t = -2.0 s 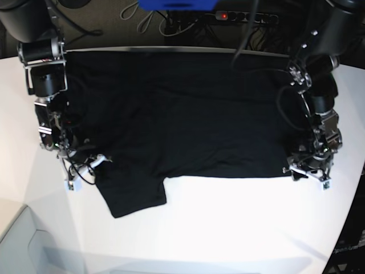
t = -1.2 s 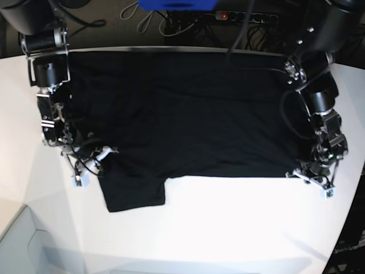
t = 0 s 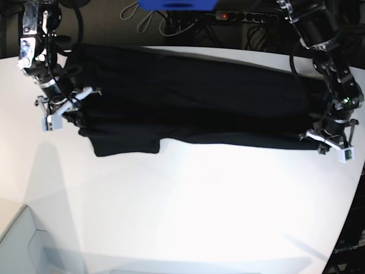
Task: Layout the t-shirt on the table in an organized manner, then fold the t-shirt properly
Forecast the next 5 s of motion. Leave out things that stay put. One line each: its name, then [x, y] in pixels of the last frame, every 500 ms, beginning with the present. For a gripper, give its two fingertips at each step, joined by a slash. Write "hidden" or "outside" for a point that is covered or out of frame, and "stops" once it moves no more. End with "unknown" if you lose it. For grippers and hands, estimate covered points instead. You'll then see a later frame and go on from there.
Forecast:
black t-shirt: [191, 100] [193, 93] [193, 91] [193, 89] [193, 88] [193, 88] [193, 88] [194, 87] [196, 86] [198, 86] [198, 88]
robot's left gripper: [320, 153]/[320, 153] [330, 138]/[329, 139] [327, 115]/[326, 115] [324, 111]/[323, 112] [327, 110]/[318, 113] [327, 109]/[318, 112] [327, 109]/[318, 112] [324, 109]/[314, 112] [324, 110]/[315, 113] [327, 110]/[310, 115] [340, 111]/[316, 117]
robot's right gripper: [87, 127]/[85, 127] [92, 105]/[90, 105] [92, 99]/[90, 99] [98, 91]/[96, 91] [83, 87]/[67, 88] [103, 127]/[85, 128] [124, 134]/[108, 136] [124, 132]/[123, 132] [90, 94]/[89, 94] [92, 92]/[92, 92] [90, 100]/[89, 100]

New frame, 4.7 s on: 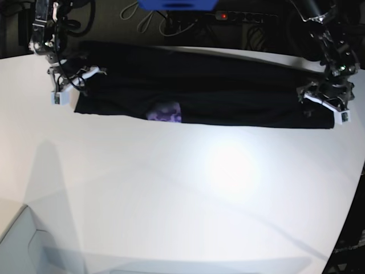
black t-shirt: [198, 86] [198, 89] [198, 91] [198, 93] [193, 93] [186, 94] [186, 94] [190, 93] stops
robot's left gripper: [329, 110]/[304, 115] [343, 107]/[319, 112] [335, 104]/[315, 109] [322, 114]/[320, 114] [299, 120]/[296, 120] [230, 116]/[227, 116] [222, 118]/[219, 118] [217, 120]/[213, 119] [219, 122]/[198, 117] [262, 134]/[236, 131] [276, 116]/[275, 116]
robot's right gripper: [93, 94]/[92, 94] [90, 101]/[89, 101] [90, 102]/[89, 101] [90, 104]/[90, 104] [107, 105]/[106, 105] [107, 104]/[106, 104] [112, 103]/[111, 103] [119, 102]/[118, 102] [118, 102]/[117, 102] [120, 100]/[116, 101] [113, 111]/[96, 112]

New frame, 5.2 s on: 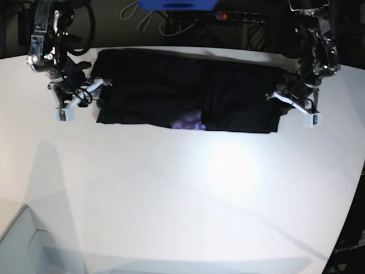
black t-shirt: [190, 92] [190, 92] [191, 93] [193, 92] [201, 95] [224, 99] [246, 103] [248, 104] [254, 104] [257, 103] [258, 101]
robot's left gripper: [275, 115]/[275, 116] [275, 115]/[275, 116] [275, 115]/[275, 115] [313, 133]/[312, 134] [307, 110]/[307, 110] [293, 110]/[292, 111] [292, 109]/[291, 109] [292, 107]/[291, 107] [298, 107]/[297, 107] [297, 106]/[297, 107] [310, 100]/[309, 100]
robot's right gripper: [107, 106]/[89, 106] [123, 97]/[107, 97] [121, 98]/[113, 97] [120, 96]/[117, 96] [126, 111]/[123, 112] [207, 114]/[204, 116] [257, 110]/[255, 112] [276, 118]/[274, 120] [279, 117]/[277, 119] [300, 108]/[291, 118] [285, 128]/[269, 141]

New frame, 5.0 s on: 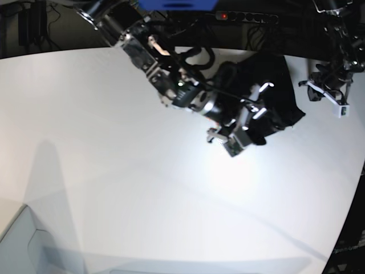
black t-shirt: [258, 101] [258, 101] [258, 101] [258, 101] [258, 101] [257, 104] [264, 110] stops
robot's left gripper: [310, 100]/[309, 100] [332, 97]/[330, 96] [329, 103]/[306, 102] [314, 103]/[292, 101] [297, 119]/[276, 116] [285, 123]/[283, 123] [294, 132]/[292, 132] [306, 134]/[288, 134] [327, 127]/[304, 130] [318, 110]/[295, 114] [309, 108]/[290, 112]
robot's right gripper: [285, 128]/[269, 141] [239, 125]/[221, 135] [234, 122]/[217, 132] [235, 123]/[217, 133] [233, 124]/[216, 134] [224, 128]/[207, 138] [220, 131]/[203, 141] [218, 131]/[200, 141] stops

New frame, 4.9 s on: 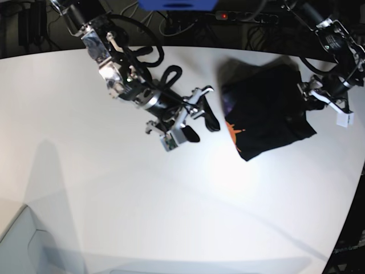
black t-shirt: [266, 111] [263, 112] [252, 115] [233, 124] [209, 132] [181, 132] [170, 132] stops
robot's left gripper: [312, 110]/[292, 114] [305, 109]/[286, 115] [279, 117]/[276, 117] [257, 137]/[254, 135] [206, 154]/[203, 149] [185, 160]/[184, 155] [167, 153]/[167, 148] [164, 160]/[164, 152] [164, 209]/[160, 186] [299, 182]/[283, 168] [332, 145]/[315, 134]
robot's right gripper: [216, 130]/[199, 140] [214, 129]/[197, 139] [214, 129]/[196, 139] [185, 130]/[168, 137] [162, 123]/[145, 128] [129, 126]/[112, 127] [125, 116]/[108, 116] [125, 113]/[108, 114] [125, 118]/[107, 119] [179, 120]/[178, 120] [182, 117]/[181, 117]

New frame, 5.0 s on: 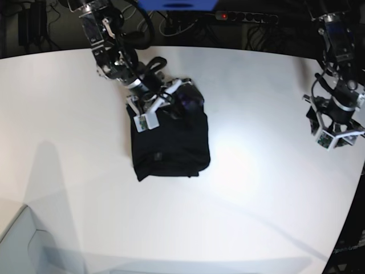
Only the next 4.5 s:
robot's left gripper: [332, 145]/[315, 134] [330, 133]/[313, 122] [334, 133]/[317, 122] [333, 131]/[315, 120] [329, 119]/[311, 108] [348, 112]/[329, 104] [354, 92]/[335, 86] [341, 50]/[337, 50] [288, 16]/[288, 16] [244, 29]/[244, 29]
robot's right gripper: [182, 117]/[181, 117] [177, 127]/[176, 128] [151, 122]/[150, 122] [172, 126]/[171, 126] [201, 111]/[201, 111] [177, 126]/[176, 127] [136, 115]/[135, 115] [90, 72]/[89, 72] [86, 16]/[86, 16] outside

